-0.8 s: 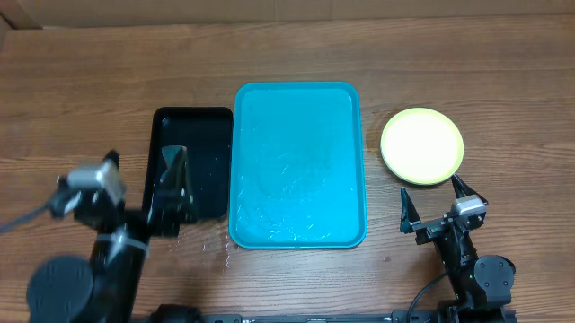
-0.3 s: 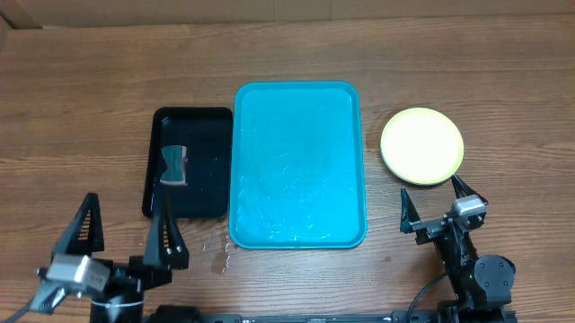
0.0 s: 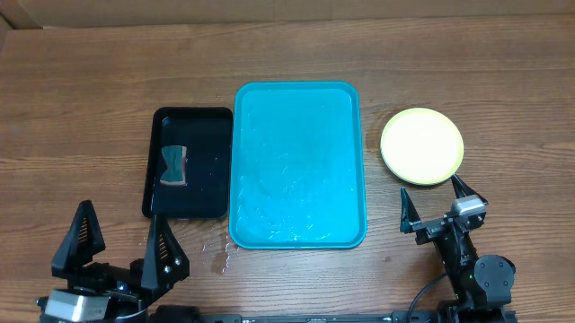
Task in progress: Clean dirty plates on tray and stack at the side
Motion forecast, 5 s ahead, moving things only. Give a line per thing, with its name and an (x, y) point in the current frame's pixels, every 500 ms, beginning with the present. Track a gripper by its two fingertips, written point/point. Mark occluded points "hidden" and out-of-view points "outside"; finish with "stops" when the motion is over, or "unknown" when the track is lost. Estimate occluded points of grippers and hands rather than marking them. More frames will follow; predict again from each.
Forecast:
robot's left gripper: (89, 198)/(156, 208) (81, 209)/(148, 234) (114, 194)/(172, 213) (132, 177)/(181, 180) (152, 194)/(195, 185) (157, 192)/(203, 187) stops

